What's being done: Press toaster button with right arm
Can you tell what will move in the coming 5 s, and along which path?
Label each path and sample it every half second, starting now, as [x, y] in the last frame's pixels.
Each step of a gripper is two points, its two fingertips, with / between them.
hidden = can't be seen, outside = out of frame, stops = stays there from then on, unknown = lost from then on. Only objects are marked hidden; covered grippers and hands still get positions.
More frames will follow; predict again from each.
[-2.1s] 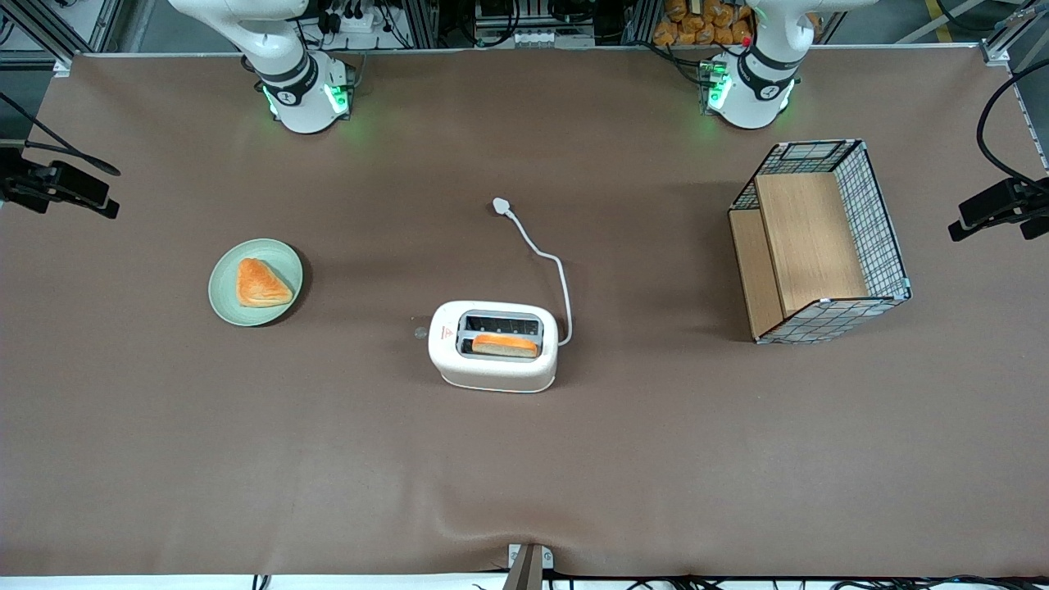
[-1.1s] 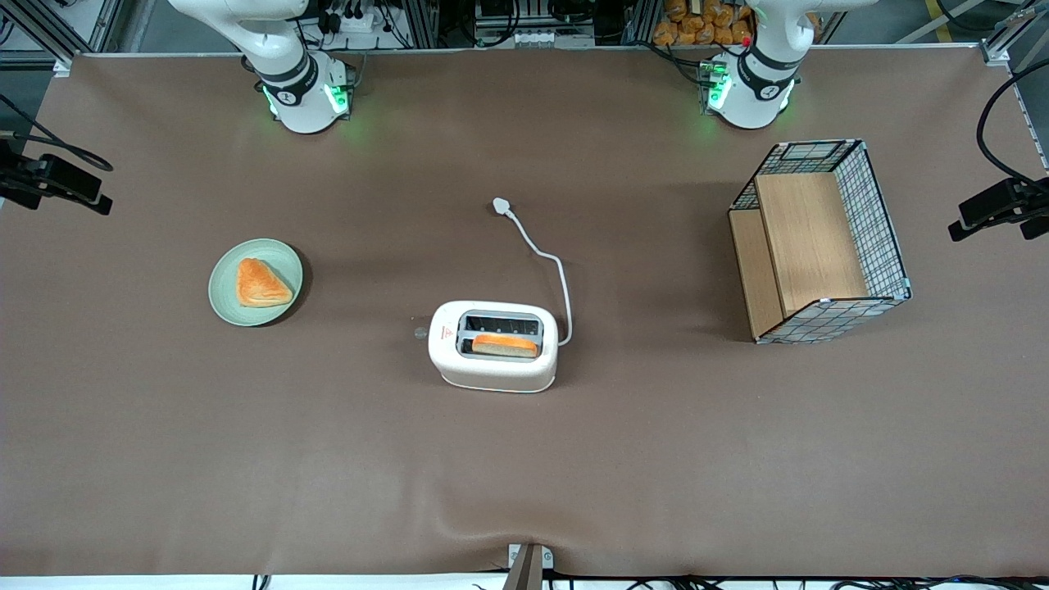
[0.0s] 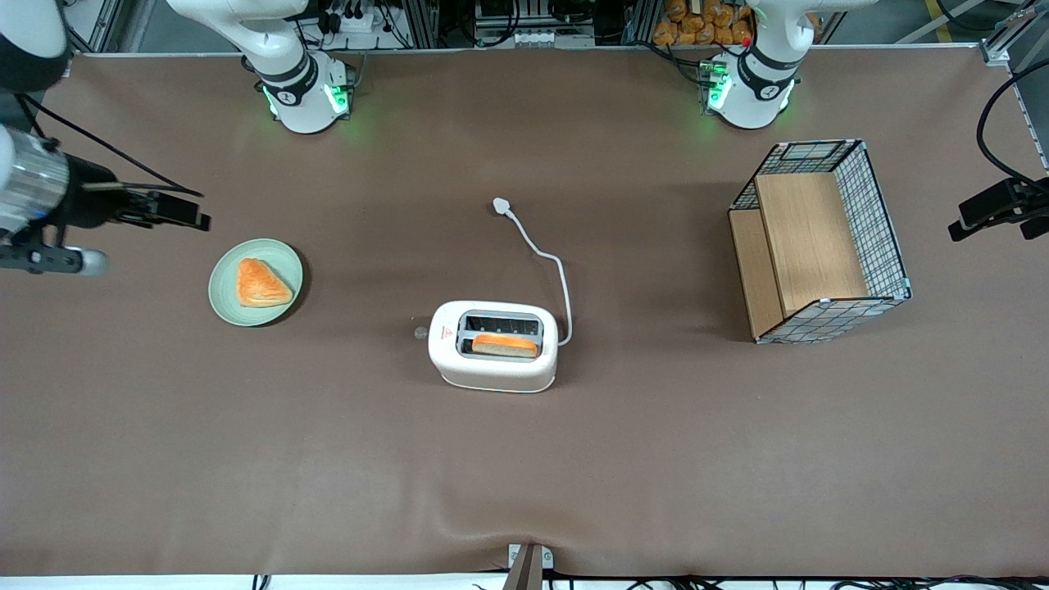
gripper: [157, 223]/[209, 225] [236, 249]/[287, 250] [301, 263]/[326, 263] [343, 297]/[343, 297] [393, 315]/[393, 315] [407, 326]/[407, 326] [422, 324]/[423, 324] [426, 327]/[426, 327] [428, 330]/[428, 330] stops

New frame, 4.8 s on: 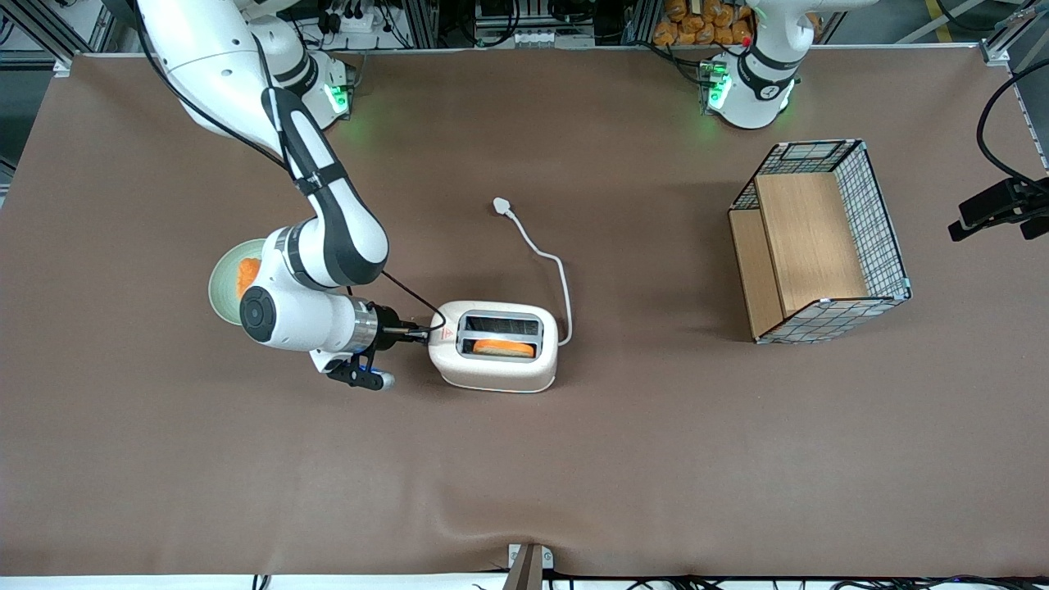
gripper: [431, 334]/[431, 334] [430, 336]/[430, 336] [416, 352]/[416, 352] [419, 353]/[419, 353] [380, 356]/[402, 359] [300, 338]/[341, 342] [199, 307]/[251, 309] [113, 270]/[173, 272] [66, 220]/[132, 222] [55, 207]/[122, 210] [62, 206]/[127, 212]

